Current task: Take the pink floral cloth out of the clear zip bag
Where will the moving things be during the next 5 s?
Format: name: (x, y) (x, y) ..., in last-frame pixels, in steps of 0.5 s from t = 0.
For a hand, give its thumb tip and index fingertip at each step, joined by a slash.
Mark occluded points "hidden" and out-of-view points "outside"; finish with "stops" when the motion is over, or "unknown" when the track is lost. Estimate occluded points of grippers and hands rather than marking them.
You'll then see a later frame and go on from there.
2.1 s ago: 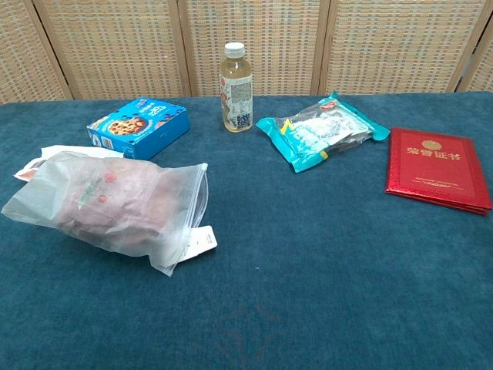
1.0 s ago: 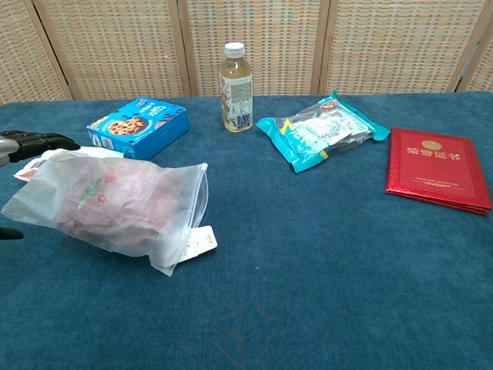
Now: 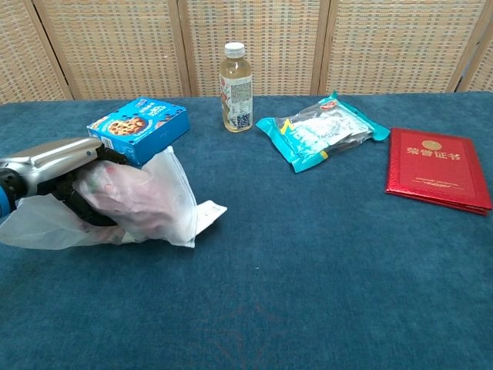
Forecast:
clear zip bag: (104, 204) (127, 149) (237, 125) (282, 116) (294, 119) (296, 120) (302, 112) (312, 102) (318, 98) (320, 93) (317, 92)
pink floral cloth: (126, 200) (141, 145) (243, 123) (277, 115) (288, 119) (289, 120) (293, 112) (301, 104) (305, 100) (306, 94) (303, 92)
left robot hand: (116, 223)/(129, 164) (138, 172)/(139, 104) (236, 154)/(230, 73) (277, 144)/(252, 70) (290, 148)/(260, 75) (292, 151)/(262, 75) (298, 144)/(266, 68) (308, 135)/(276, 61) (315, 131)/(281, 57) (320, 123)/(284, 52) (318, 120)/(281, 50)
right robot hand: outside outside (478, 13)/(446, 0) (453, 31)/(437, 1) (412, 30)/(396, 0) (388, 50)/(363, 14) (371, 64)/(343, 26) (351, 71)/(325, 30) (348, 84)/(321, 36) (340, 89)/(313, 40) (329, 85)/(303, 41)

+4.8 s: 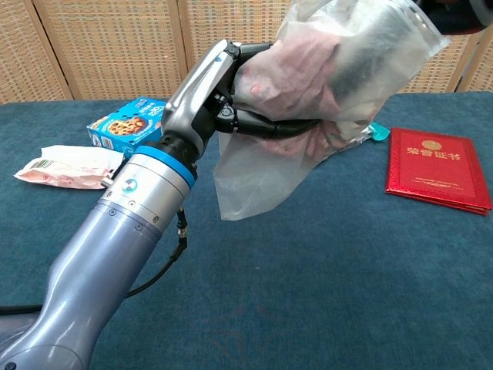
clear zip bag: (320, 92) (313, 92) (315, 102) (272, 107) (230, 92) (213, 171) (176, 193) (184, 208) (198, 213) (203, 213) (210, 211)
pink floral cloth: (305, 92) (300, 92) (302, 102) (258, 106) (222, 88) (206, 168) (171, 188) (178, 204) (192, 210) (197, 211) (202, 211)
left robot hand: (320, 120)/(283, 50) (315, 119)/(279, 49) (313, 137)/(282, 51) (257, 144)/(242, 32) (199, 128)/(195, 15) (82, 139)/(101, 32) (66, 149)/(85, 43) (56, 187)/(92, 99) (81, 230)/(128, 167) (126, 251)/(170, 185) (151, 252)/(189, 181)
right robot hand: (334, 87)/(308, 41) (321, 82)/(296, 40) (310, 82)/(282, 42) (268, 86)/(254, 48) (225, 68)/(223, 35) (202, 131)/(200, 100) (178, 152)/(175, 122) (192, 176)/(194, 147) (210, 186)/(214, 158) (215, 187)/(219, 159) (219, 185)/(224, 158)

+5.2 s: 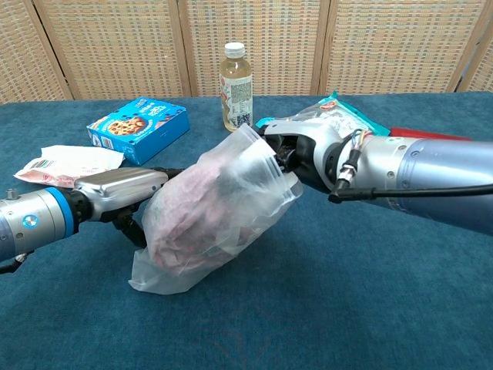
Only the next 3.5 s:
clear zip bag: (213, 210) (205, 203) (179, 183) (110, 146) (39, 110) (31, 141) (37, 173) (37, 173)
pink floral cloth: (205, 210) (203, 199) (206, 169) (242, 142) (312, 164) (309, 180) (302, 199) (302, 199)
left robot hand: (158, 250)/(192, 180) (146, 233)/(181, 168) (114, 200)/(148, 140) (65, 163)/(89, 103) outside outside outside outside
right robot hand: (221, 184)/(226, 156) (228, 175)/(229, 149) (241, 155)/(240, 129) (280, 116)/(282, 95) (336, 101)/(335, 80) (378, 107)/(383, 52) (428, 103)/(444, 2) outside

